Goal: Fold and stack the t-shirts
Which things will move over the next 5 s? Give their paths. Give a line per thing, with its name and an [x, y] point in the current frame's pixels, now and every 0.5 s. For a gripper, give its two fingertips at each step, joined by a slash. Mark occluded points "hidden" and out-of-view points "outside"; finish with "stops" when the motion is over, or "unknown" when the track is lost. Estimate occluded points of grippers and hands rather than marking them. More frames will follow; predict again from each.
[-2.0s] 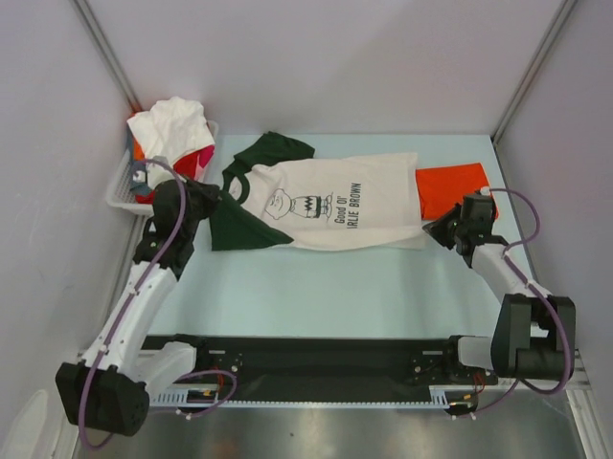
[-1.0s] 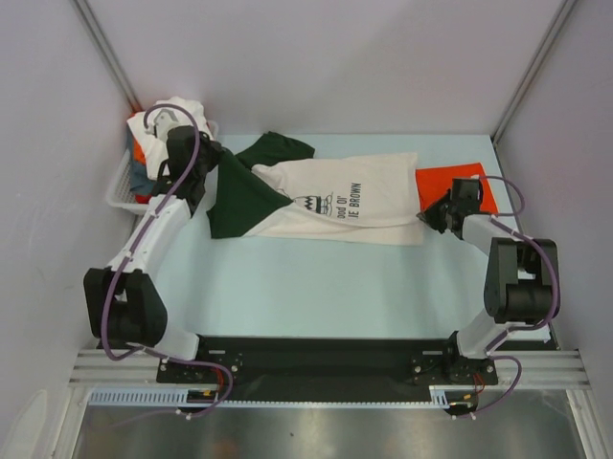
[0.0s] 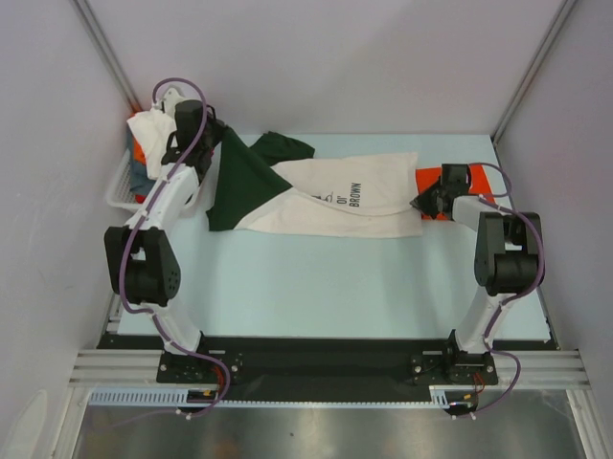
robot's left gripper: [220, 123]/[220, 123] [219, 125]/[219, 125] [227, 119]/[227, 119] [223, 124]/[240, 107] [213, 169]/[230, 152] [216, 226]/[228, 208] [219, 231]/[229, 214] [225, 236]/[229, 223] [223, 230]/[223, 230] [206, 209]/[206, 209] [166, 153]/[166, 153]
robot's right gripper: [413, 204]/[413, 204] [409, 203]/[409, 203] [411, 203]/[411, 203] [408, 196]/[420, 209] [407, 230]/[416, 242] [415, 233]/[415, 233] [416, 236]/[416, 236] [417, 236]/[417, 236] [418, 234]/[418, 234] [422, 221]/[422, 221] [454, 152]/[454, 152]

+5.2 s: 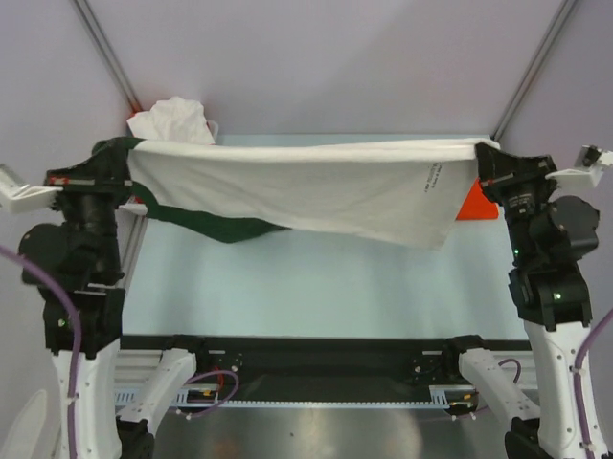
cream t-shirt with green sleeves: [301, 187] [287, 239] [308, 88] [307, 126] [307, 167] [306, 208] [306, 216] stops
robot's left gripper: [118, 136]/[118, 136] [185, 123]/[185, 123] [175, 19]/[175, 19] [214, 130]/[214, 130] [217, 199]/[217, 199] [199, 245]/[200, 244] [190, 257]/[201, 238] [219, 213]/[235, 198] [236, 181]/[250, 168] [244, 177]/[258, 164] [249, 179]/[262, 167]
robot's right gripper: [480, 143]/[480, 143] [436, 157]/[436, 157] [468, 90]/[468, 90] [428, 155]/[428, 155] [415, 219]/[415, 219] [412, 248]/[412, 248] [414, 245]/[423, 253] [423, 205]/[431, 214] [416, 188]/[423, 196] [419, 176]/[428, 185] [415, 175]/[423, 182]

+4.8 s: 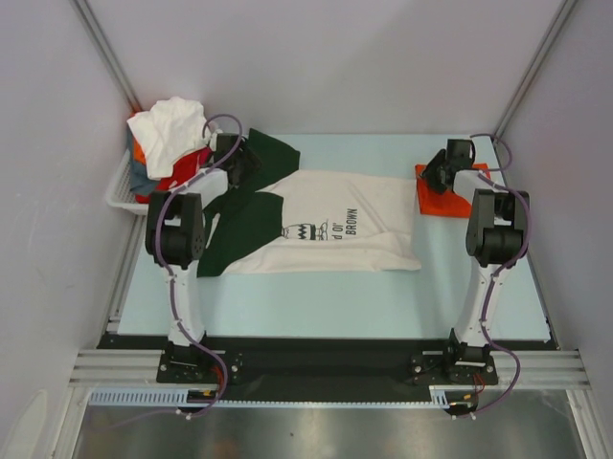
robot's left gripper: [248, 177]/[261, 165] [249, 181]/[261, 167] [247, 181]/[259, 167] [240, 153]/[256, 138] [251, 152]/[271, 137] [271, 151]/[292, 138] [278, 161]/[296, 150] [289, 164]/[289, 164] [280, 171]/[280, 171] [250, 171]/[268, 158] [239, 169]/[259, 153]
robot's right gripper: [419, 177]/[428, 185] [407, 175]/[417, 180] [411, 178]/[420, 183] [410, 182]/[410, 182] [404, 181]/[404, 181] [396, 183]/[396, 183] [396, 181]/[396, 181] [399, 178]/[399, 178] [401, 181]/[401, 181] [392, 197]/[392, 197] [392, 192]/[392, 192]

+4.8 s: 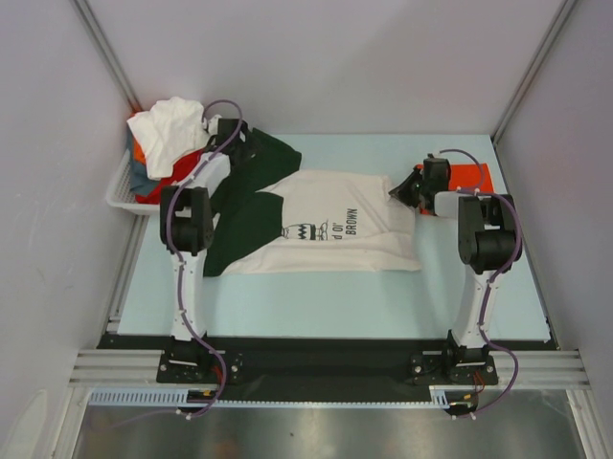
robot's left gripper: [238, 166]/[258, 150] [241, 173]/[261, 157] [245, 173]/[259, 162] [253, 178]/[269, 171] [254, 178]/[254, 178] [251, 188]/[251, 188] [255, 162]/[256, 161] [231, 177]/[258, 165] [223, 242]/[242, 230] [223, 265]/[241, 250] [219, 273]/[233, 255]
robot's right gripper: [391, 193]/[391, 193] [392, 192]/[392, 192] [393, 192]/[393, 192] [393, 190]/[393, 190] [394, 190]/[394, 190] [396, 193]/[396, 193] [402, 171]/[402, 172] [390, 187]/[396, 191] [380, 239]/[380, 239] [372, 268]/[384, 272] [389, 265]/[402, 275]

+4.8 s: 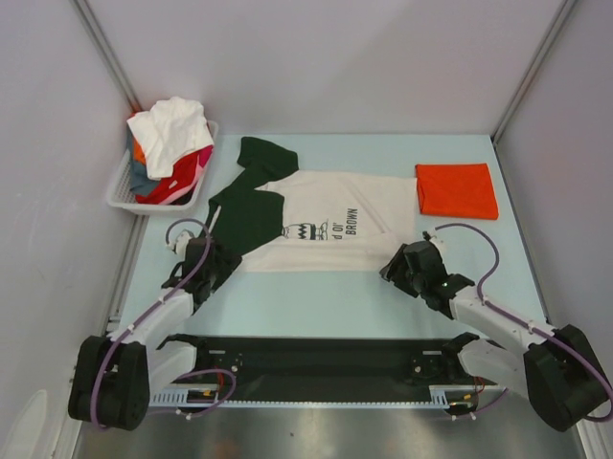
cream t-shirt with green sleeves: [306, 216] [306, 216] [306, 216] [306, 221] [306, 231] [306, 237] stops
robot's left gripper: [223, 274]/[238, 257] [215, 269]/[225, 252] [215, 265]/[218, 260] [211, 267]/[211, 267] [196, 293]/[209, 265] [207, 263]/[227, 240] [222, 252]/[242, 232] [225, 254]/[245, 234] [224, 252]/[244, 232] stops
robot's right gripper: [382, 271]/[397, 281] [400, 265]/[405, 270] [404, 264]/[404, 264] [408, 270]/[408, 270] [404, 291]/[415, 303] [418, 252]/[426, 257] [408, 248]/[416, 252] [406, 257]/[414, 260] [408, 259]/[409, 260] [418, 257]/[418, 257] [418, 254]/[424, 258]

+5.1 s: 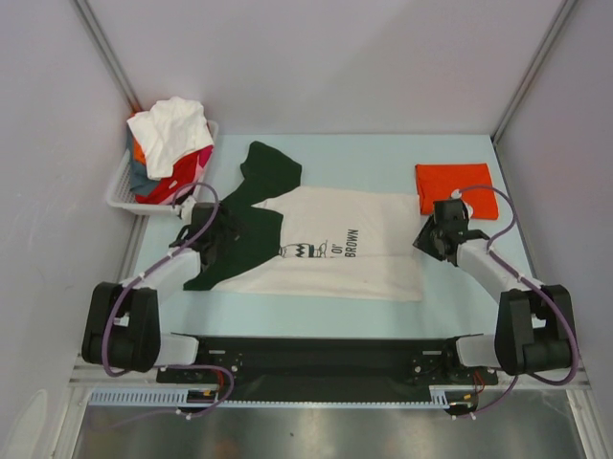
robot's left gripper: [223, 246]/[243, 226] [231, 189]/[254, 170] [242, 147]/[265, 132] [241, 155]/[262, 140] [252, 159]/[266, 146] [260, 147]/[261, 146] [241, 161]/[259, 150] [234, 169]/[253, 159] [252, 164]/[252, 163] [253, 152]/[253, 152] [249, 153]/[249, 153]
robot's right gripper: [416, 244]/[426, 249] [410, 200]/[420, 206] [407, 189]/[417, 195] [408, 193]/[416, 196] [405, 194]/[412, 196] [402, 196]/[402, 196] [403, 196]/[403, 196] [402, 197]/[402, 197] [401, 197]/[401, 197] [402, 197]/[402, 197] [414, 191]/[414, 191]

